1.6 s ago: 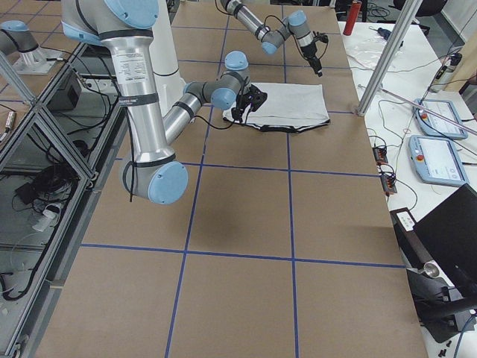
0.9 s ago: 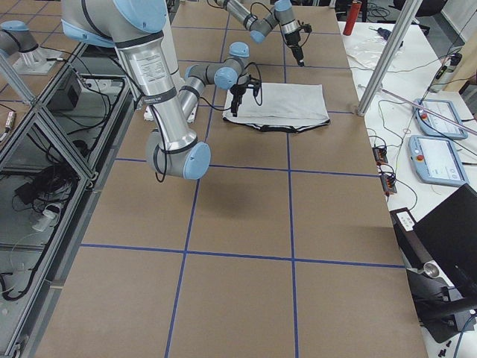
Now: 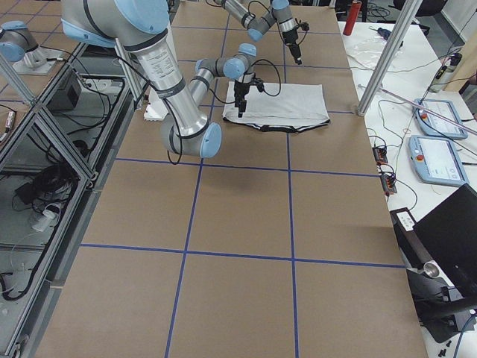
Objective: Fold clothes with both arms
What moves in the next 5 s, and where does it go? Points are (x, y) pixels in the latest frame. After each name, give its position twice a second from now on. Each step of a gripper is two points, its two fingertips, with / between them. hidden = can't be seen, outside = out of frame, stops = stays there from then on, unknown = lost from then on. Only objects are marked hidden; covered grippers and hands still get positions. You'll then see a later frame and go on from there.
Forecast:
robot's left gripper: (298, 64)/(300, 66) (297, 64)/(299, 65) (296, 63)/(298, 64) (294, 61)/(296, 62) (290, 58)/(292, 59) stops
robot's right gripper: (236, 108)/(240, 118) (235, 114)/(239, 122) (229, 128)/(235, 135) (236, 118)/(242, 126) (255, 109)/(261, 117) (265, 114)/(270, 122) (273, 123)/(278, 132) (277, 114)/(281, 122) (274, 112)/(277, 120) (274, 123)/(279, 131) (271, 117)/(276, 126)

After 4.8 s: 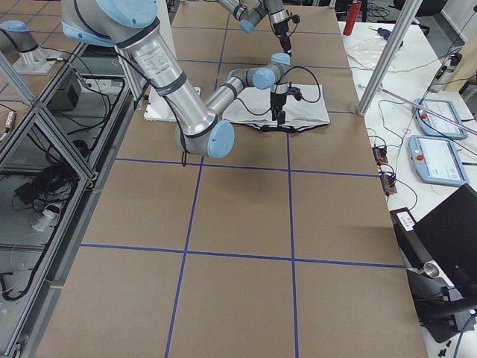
robot's left gripper: (288, 57)/(290, 59) (288, 57)/(290, 58) (288, 57)/(290, 58) (288, 57)/(290, 58) (288, 57)/(290, 58) (288, 57)/(290, 58) (288, 57)/(290, 58) (276, 62)/(280, 62) (240, 78)/(244, 79) (228, 84)/(232, 86) (225, 86)/(229, 87)
robot's right gripper: (274, 121)/(279, 130) (261, 107)/(259, 118) (247, 102)/(238, 113) (239, 107)/(227, 117) (235, 110)/(224, 120) (233, 113)/(224, 120) (229, 116)/(228, 117) (229, 112)/(228, 113) stops

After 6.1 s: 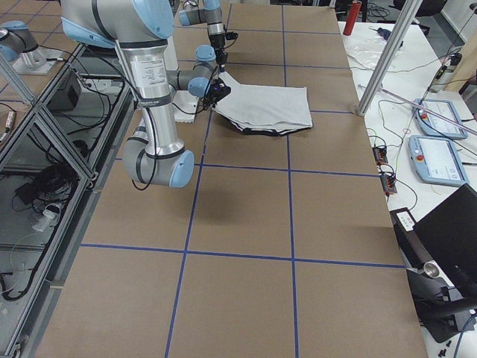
grey shirt with black trim: (263, 107) (263, 108) (270, 109) (276, 109) (280, 110) stops
robot's left gripper: (223, 74)/(223, 74) (230, 68)/(230, 68) (256, 71)/(257, 71) (277, 73)/(277, 73) (288, 79)/(288, 79) (306, 79)/(308, 80) (306, 70)/(310, 73) (293, 51)/(291, 55) (285, 29)/(280, 34) (279, 7)/(273, 13) outside/(276, 5)
robot's right gripper: (215, 106)/(214, 107) (226, 99)/(225, 100) (257, 102)/(256, 103) (279, 105)/(277, 106) (291, 111)/(289, 112) (311, 113)/(304, 120) (320, 120)/(310, 133) (320, 152)/(313, 168) (312, 190)/(312, 210) (309, 214)/(312, 238) (294, 223)/(296, 248)

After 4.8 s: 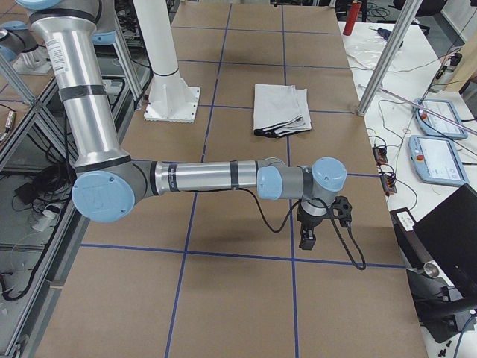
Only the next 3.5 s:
robot's left gripper: (281, 2)/(275, 9) outside outside outside stops
robot's right gripper: (300, 221)/(303, 246) (284, 225)/(285, 249) (279, 217)/(281, 241) (275, 216)/(276, 239) (273, 216)/(274, 240) (272, 216)/(273, 239) stops

